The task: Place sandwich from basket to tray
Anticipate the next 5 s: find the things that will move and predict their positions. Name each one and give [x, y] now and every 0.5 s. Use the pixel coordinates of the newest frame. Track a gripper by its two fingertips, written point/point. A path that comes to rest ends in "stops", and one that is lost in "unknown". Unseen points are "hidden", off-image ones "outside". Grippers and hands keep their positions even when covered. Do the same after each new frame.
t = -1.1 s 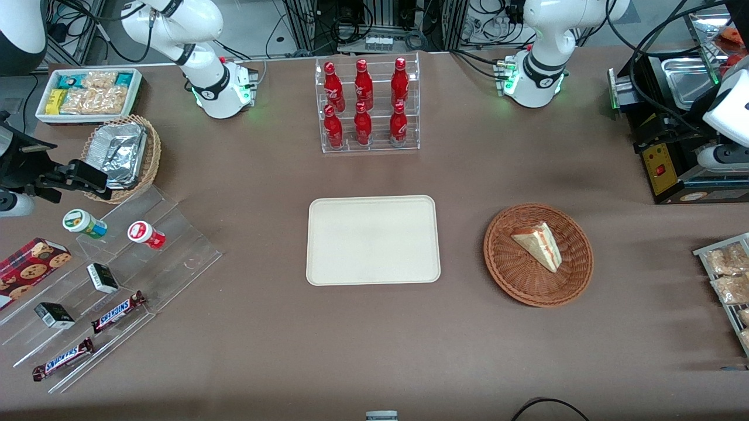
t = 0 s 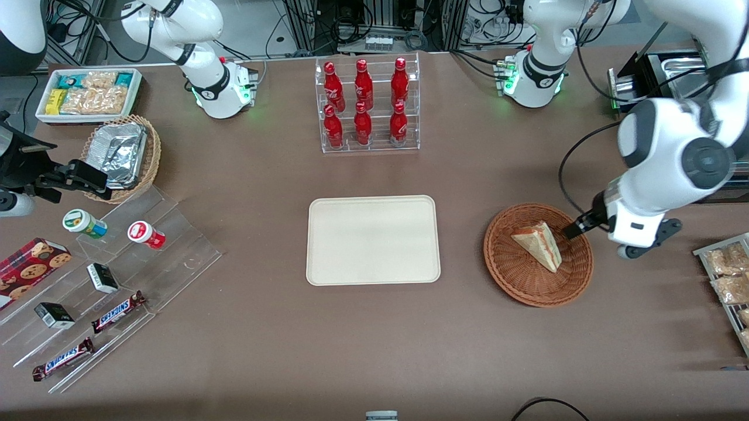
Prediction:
triangular sandwich: [538, 244] [538, 244] [538, 244] [534, 237] [530, 230] [489, 223] [418, 228] [384, 232] [379, 236] stops
gripper: [566, 232]/[596, 213] [536, 240]/[556, 216] [531, 240]/[550, 217] [529, 242]/[545, 223] [540, 232]/[546, 226] [487, 200]/[492, 198] [411, 204]/[416, 203] [381, 214]/[385, 214] [380, 218]/[385, 218] [372, 222]/[388, 221] [399, 200]/[436, 191]

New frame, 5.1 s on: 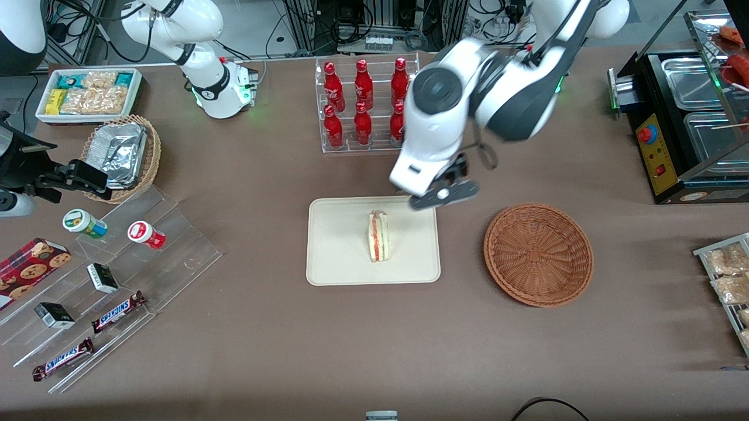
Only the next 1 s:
gripper: [411, 192]/[449, 182] [497, 173]/[540, 160] [607, 165]/[655, 157]

